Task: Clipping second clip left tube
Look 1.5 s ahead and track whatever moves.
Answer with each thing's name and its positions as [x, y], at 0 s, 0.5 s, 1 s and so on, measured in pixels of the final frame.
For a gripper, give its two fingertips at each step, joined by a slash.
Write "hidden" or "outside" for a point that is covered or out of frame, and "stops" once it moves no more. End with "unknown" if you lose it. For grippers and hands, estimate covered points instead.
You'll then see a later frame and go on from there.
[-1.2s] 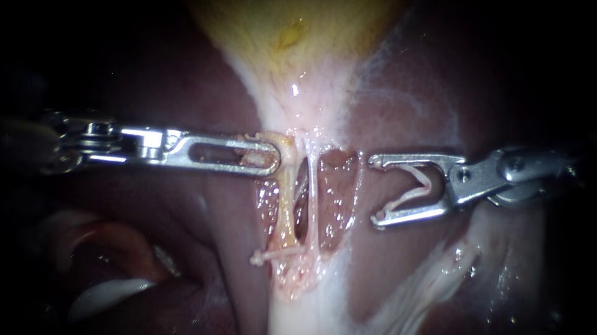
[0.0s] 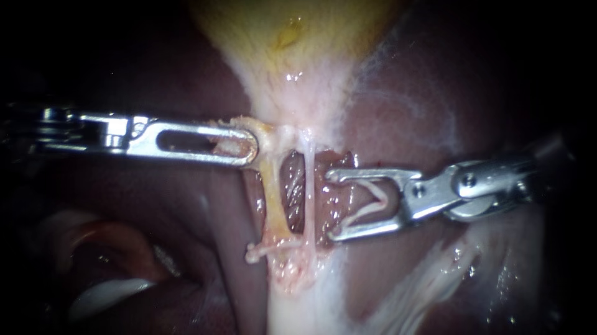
white surgical clip: [361, 203] [309, 217] [282, 228] [274, 237]
right gripper: [327, 175]/[330, 236] [278, 191]/[279, 249] [251, 207]/[253, 262] [242, 220]/[244, 266]

